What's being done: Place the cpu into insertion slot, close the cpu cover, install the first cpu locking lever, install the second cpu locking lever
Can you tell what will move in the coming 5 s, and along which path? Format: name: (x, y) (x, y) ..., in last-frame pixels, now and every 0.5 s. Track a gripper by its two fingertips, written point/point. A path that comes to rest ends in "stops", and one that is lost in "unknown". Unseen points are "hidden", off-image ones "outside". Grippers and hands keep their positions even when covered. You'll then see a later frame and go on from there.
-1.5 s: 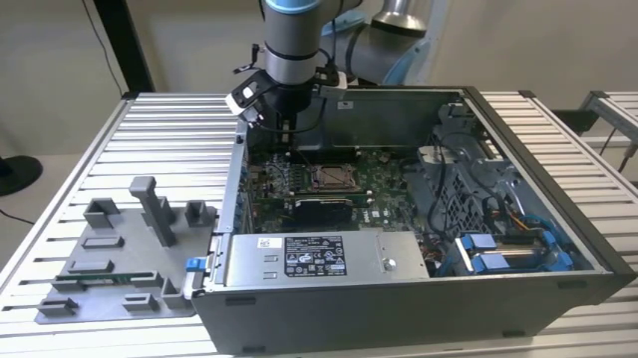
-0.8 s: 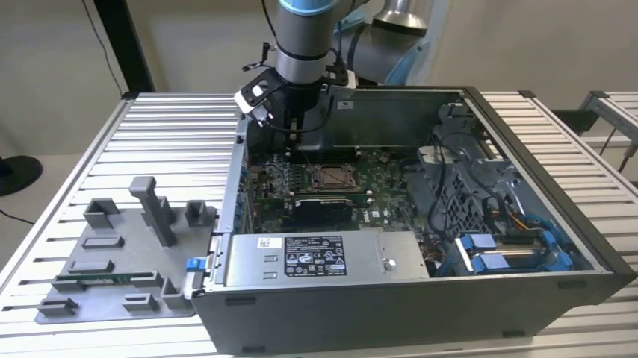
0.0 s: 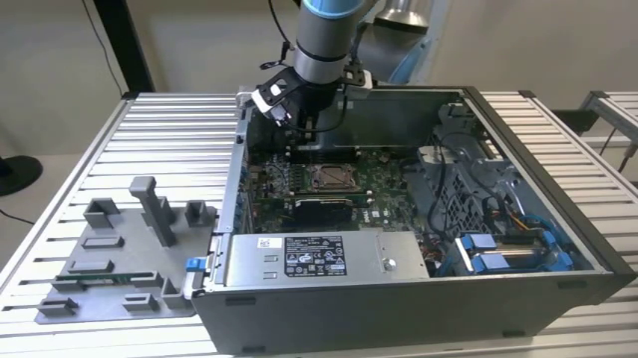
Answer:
gripper: (301, 142)/(301, 142) (310, 141)/(310, 141) (315, 141)/(315, 141) (313, 141)/(313, 141) (307, 142)/(307, 142) (307, 142)/(307, 142) (307, 142)/(307, 142) (307, 142)/(307, 142) (307, 144)/(307, 144) stops

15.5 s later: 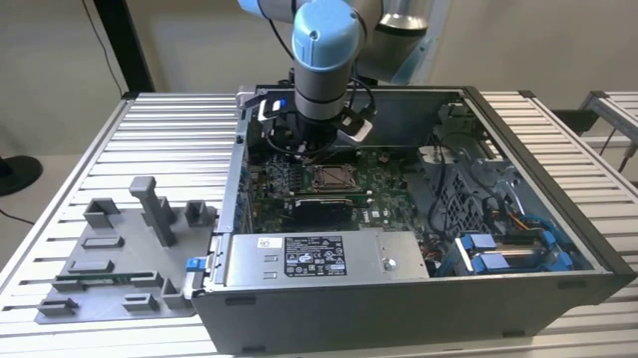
gripper: (315, 160)/(315, 160) (316, 160)/(316, 160) (318, 160)/(318, 160) (319, 161)/(319, 161) (320, 161)/(320, 161) (321, 161)/(321, 161) (321, 160)/(321, 160) (322, 160)/(322, 160) (323, 159)/(323, 159) stops

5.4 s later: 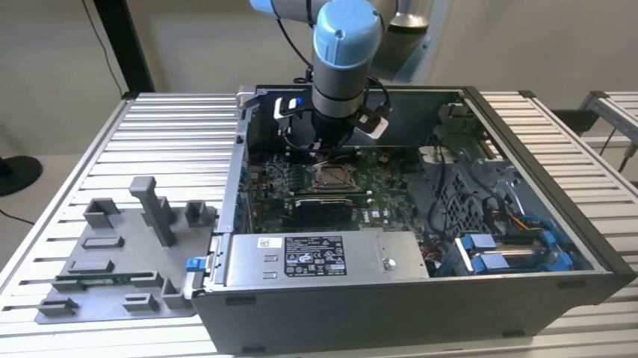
gripper: (326, 157)/(326, 157) (319, 155)/(319, 155) (313, 153)/(313, 153) (313, 155)/(313, 155) (313, 156)/(313, 156) (313, 156)/(313, 156) stops

